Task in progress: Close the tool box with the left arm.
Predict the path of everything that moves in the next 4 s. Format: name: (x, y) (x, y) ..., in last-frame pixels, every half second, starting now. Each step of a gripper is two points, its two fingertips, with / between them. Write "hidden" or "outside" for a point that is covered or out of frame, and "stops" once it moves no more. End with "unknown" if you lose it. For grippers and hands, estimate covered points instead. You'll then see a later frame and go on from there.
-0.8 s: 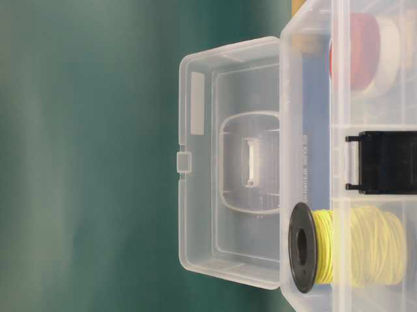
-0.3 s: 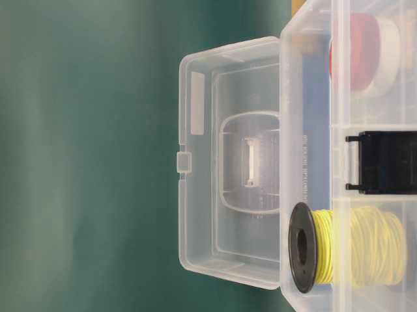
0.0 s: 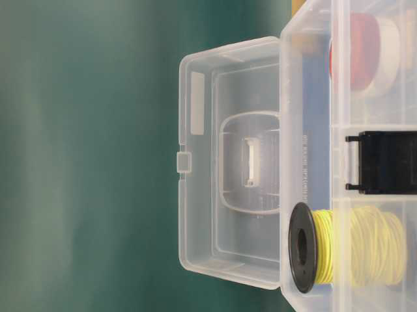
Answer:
clear plastic toolbox lid: (231, 163) (231, 163) (230, 163) (229, 163) (216, 163) (209, 163) (235, 161) (260, 158) (280, 156)
black robot gripper: outside (111, 231)/(113, 233) (149, 216)/(152, 218) (188, 200)/(191, 203) (169, 213)/(175, 217) (145, 228)/(152, 234) outside outside outside

